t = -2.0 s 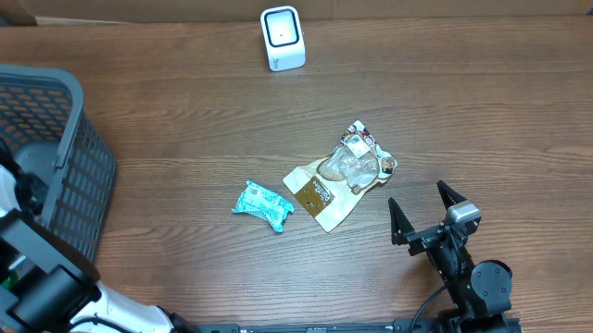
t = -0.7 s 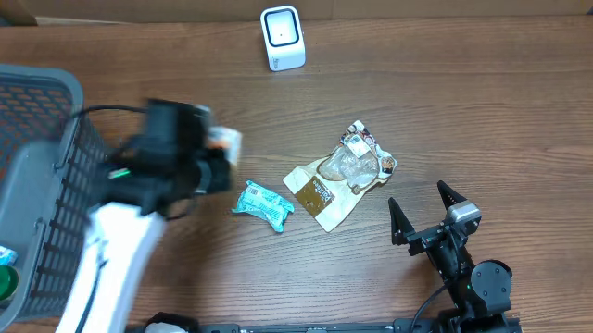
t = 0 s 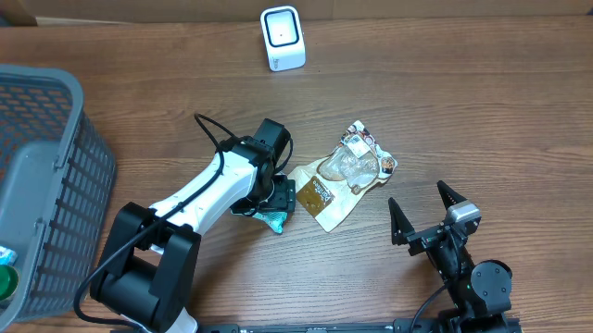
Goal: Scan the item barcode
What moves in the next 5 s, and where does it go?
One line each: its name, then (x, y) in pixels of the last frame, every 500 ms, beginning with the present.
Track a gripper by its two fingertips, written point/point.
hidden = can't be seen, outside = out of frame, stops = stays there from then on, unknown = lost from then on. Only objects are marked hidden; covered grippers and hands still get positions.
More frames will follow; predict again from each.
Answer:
jar with green lid: (4, 282) (4, 282) (4, 282) hidden hidden (4, 282) hidden hidden hidden hidden (16, 247)
robot's left gripper: (252, 207)/(286, 206) (243, 178)/(290, 176) (174, 129)/(234, 120) (15, 166)/(68, 120) outside/(7, 162) outside/(18, 229) outside/(14, 256) outside/(4, 260) outside/(13, 262) outside/(8, 259) (3, 272)/(22, 232)

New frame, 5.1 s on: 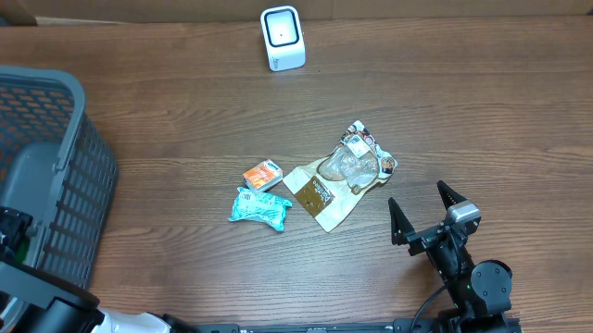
jar with green lid: (16, 247) (17, 244) (13, 239) (82, 195) (152, 152) (210, 124) (222, 158) (229, 175) (224, 161) (231, 163) (230, 159)
robot's left gripper: (5, 267)/(24, 230) (9, 260)/(22, 234) outside/(5, 225) outside (66, 79)/(88, 65) (186, 128)/(212, 124) (210, 153)/(231, 151) (216, 168)/(236, 166) (213, 156)/(233, 153) (213, 162)/(247, 158) (188, 126)/(240, 120)

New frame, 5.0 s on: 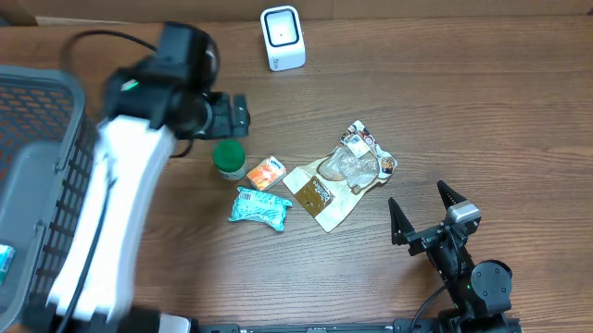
robot's left gripper: (188, 126)/(240, 120) (84, 135)/(147, 113) outside/(16, 144) outside/(6, 193) outside/(14, 222) outside/(13, 229) outside/(8, 246) outside/(6, 250) outside (1, 226)/(9, 219) outside

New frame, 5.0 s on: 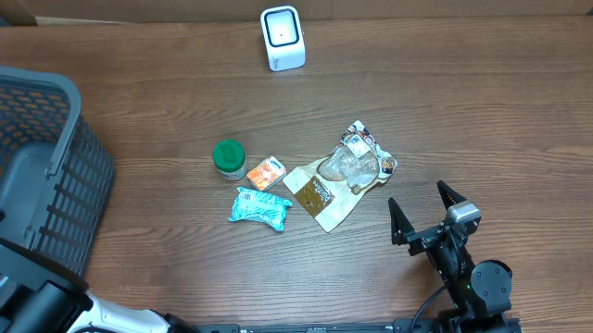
robot's left gripper: outside outside outside (10, 230)/(19, 224) outside outside outside (12, 210)/(13, 210) (10, 191)/(10, 191) outside (170, 145)/(170, 145)

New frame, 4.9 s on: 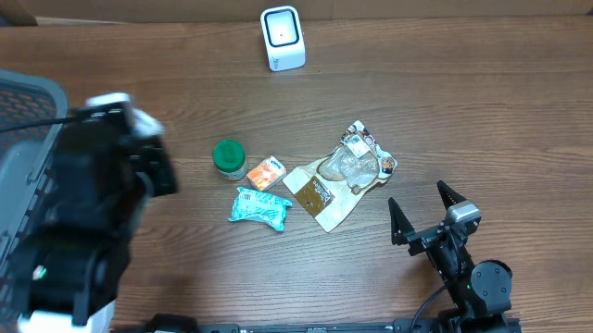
small teal tissue pack: (145, 127) (219, 154) (292, 181) stops
robot's left gripper: (149, 141)/(149, 141) (251, 159)/(251, 159) (294, 169)/(294, 169) (279, 177)/(309, 172) (153, 139)/(190, 129) (86, 134)/(124, 128) (85, 123)/(118, 123) (59, 119)/(100, 120) (53, 99)/(116, 94) outside/(60, 99) outside/(67, 102)

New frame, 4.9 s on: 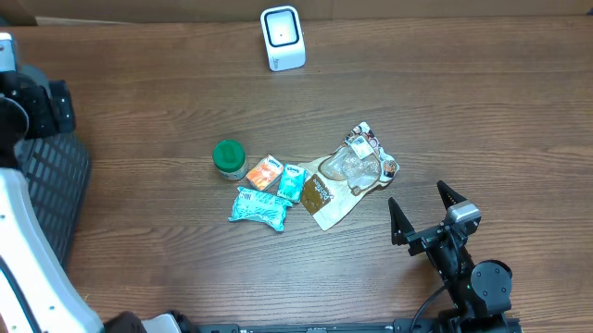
robot's left gripper: outside/(62, 99) (6, 116)/(71, 108) stops
robot's right gripper: (391, 200)/(436, 183) (391, 200)/(436, 183) (391, 200)/(436, 183) (391, 200)/(436, 183) (391, 200)/(436, 183) (391, 200)/(436, 183) (390, 201)/(431, 184) (377, 215)/(412, 195) (374, 201)/(409, 187) (358, 183)/(391, 187) (352, 190)/(377, 202)

